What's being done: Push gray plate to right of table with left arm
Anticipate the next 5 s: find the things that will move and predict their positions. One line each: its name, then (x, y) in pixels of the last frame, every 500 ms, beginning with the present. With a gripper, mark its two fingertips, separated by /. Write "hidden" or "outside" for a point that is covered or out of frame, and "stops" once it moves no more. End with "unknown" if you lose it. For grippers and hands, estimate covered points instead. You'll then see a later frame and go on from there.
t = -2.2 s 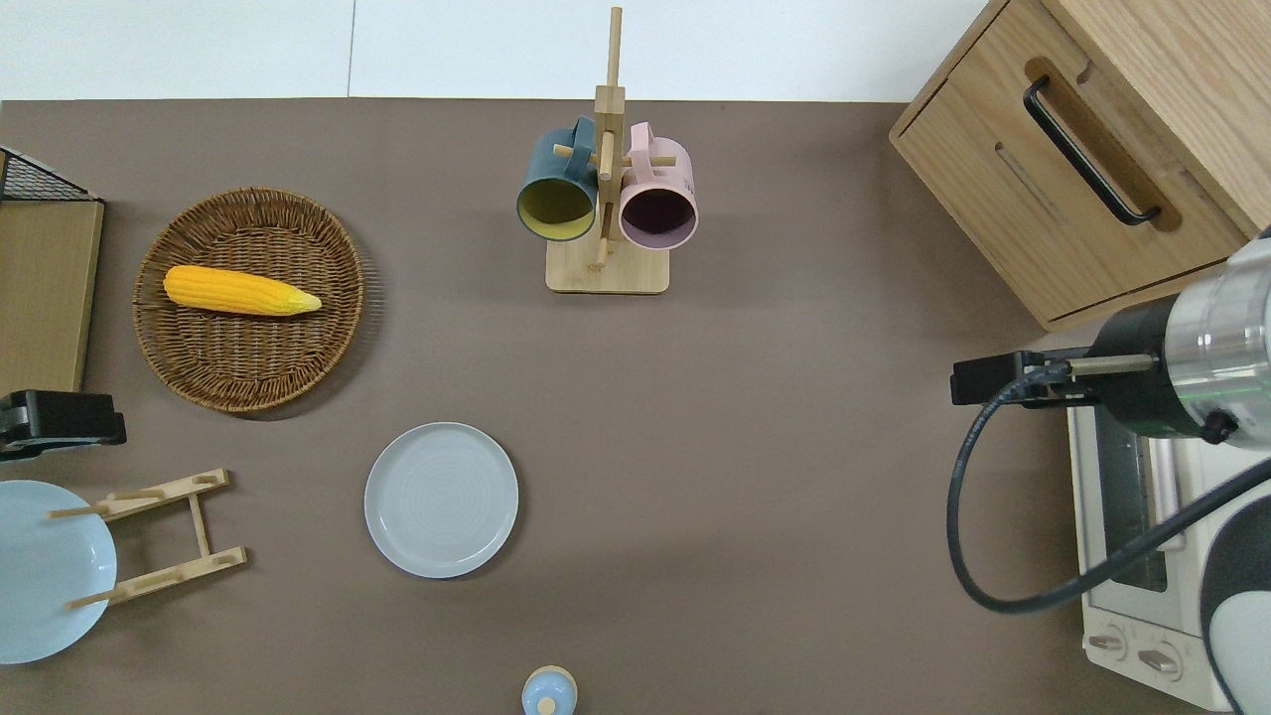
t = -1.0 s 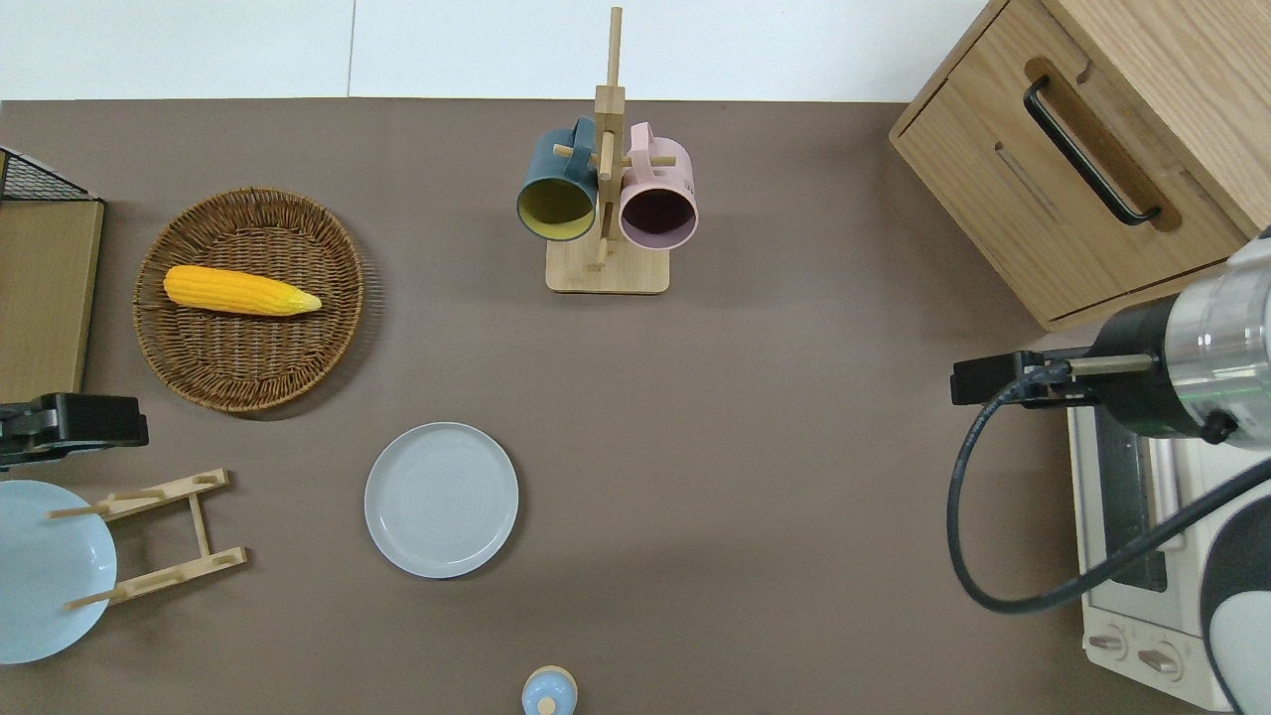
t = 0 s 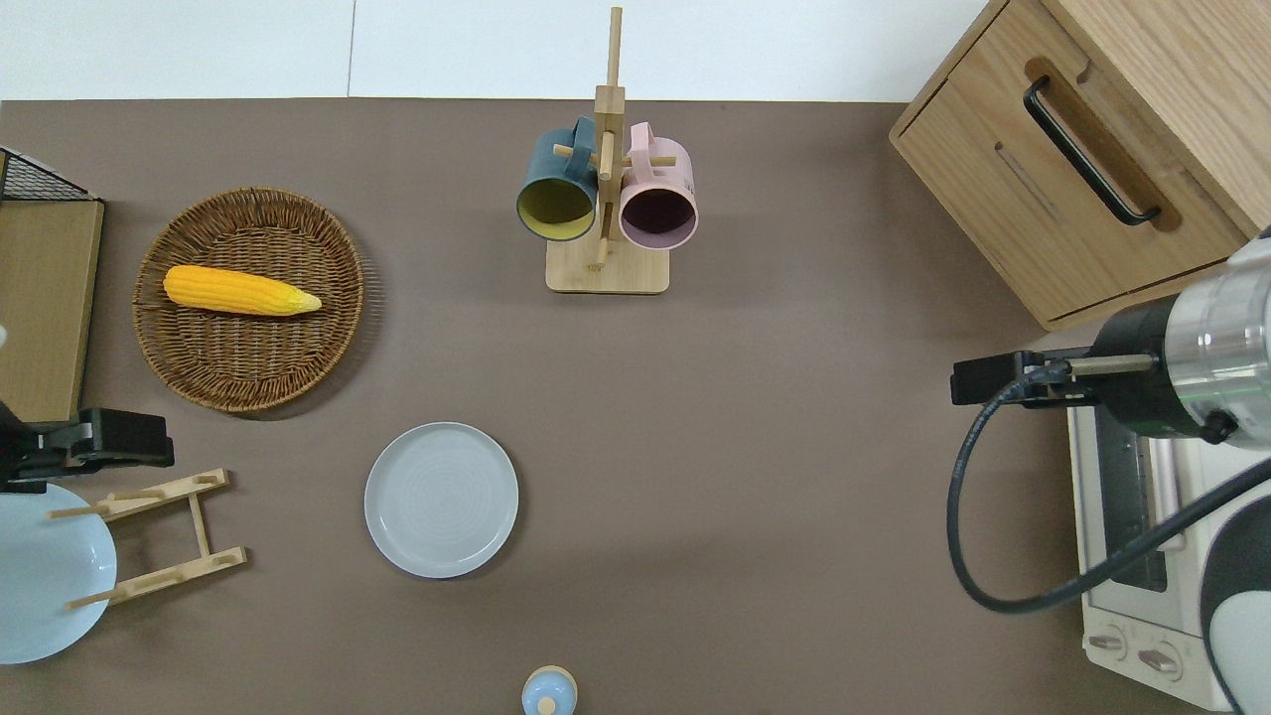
robot's left gripper: (172, 457)/(54, 484) (183, 467)/(68, 493) (188, 472)/(74, 497) (212, 482)/(104, 505) (277, 482)/(186, 504) (327, 503)/(246, 523) (361, 528)/(287, 546) (400, 532)/(330, 548) (396, 533)/(348, 544) (381, 529)/(379, 529) (394, 527)/(393, 527)

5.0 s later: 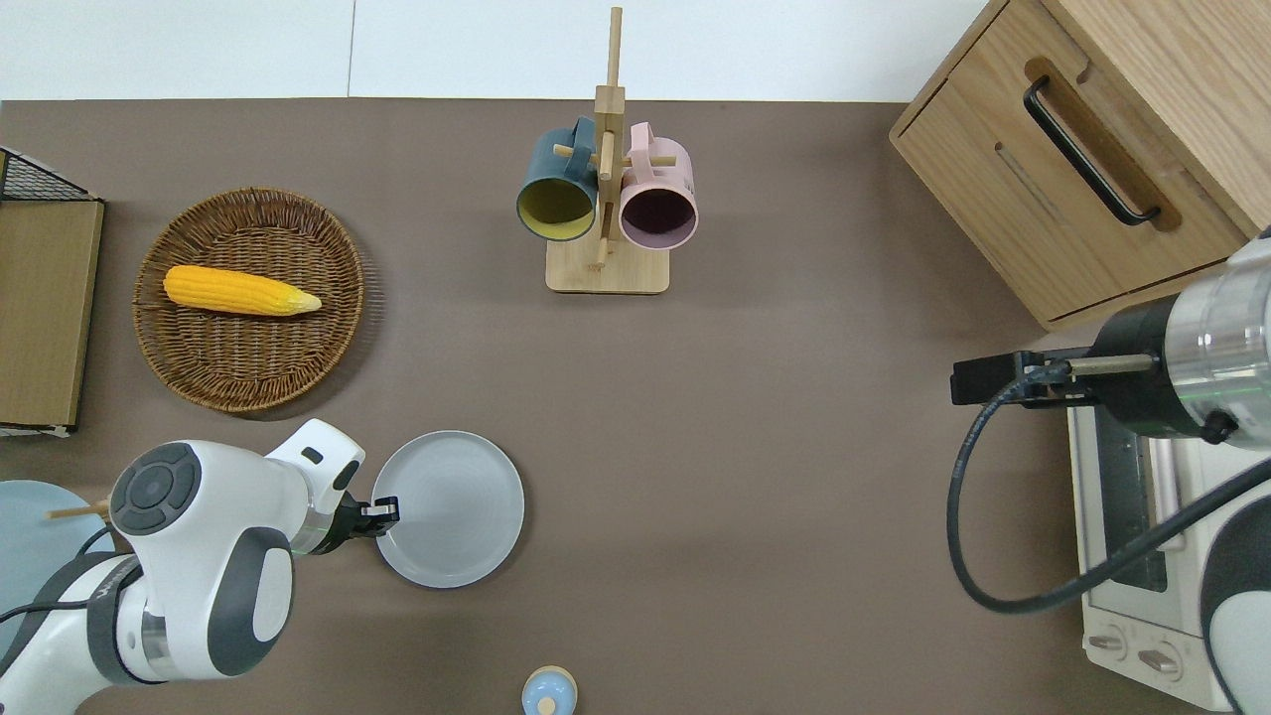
gray plate: (449, 508) (509, 502) (550, 500) (590, 500) (651, 502) (701, 507) (730, 507) (753, 505) stops
robot's left gripper: (394, 527)/(393, 527) (435, 525)/(433, 526) (487, 527)/(486, 528) (524, 529)/(522, 530) (586, 534)/(584, 534) (635, 538)/(633, 538) (673, 541)/(672, 542) (695, 533)/(678, 541) (679, 506)/(611, 526) (580, 473)/(501, 490) (442, 442)/(354, 460)

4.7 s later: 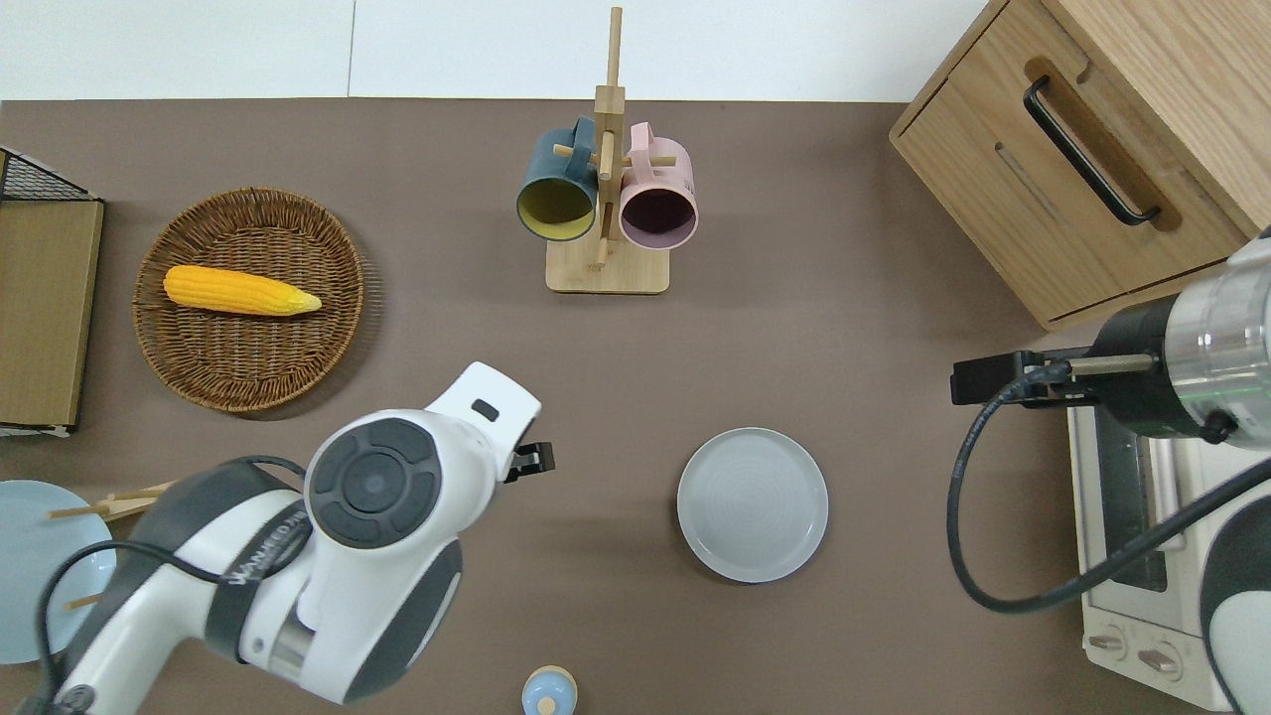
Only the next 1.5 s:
robot's left gripper: (520, 461)/(438, 478) (370, 432)/(275, 450) (271, 430)/(165, 452) (205, 423)/(87, 450)

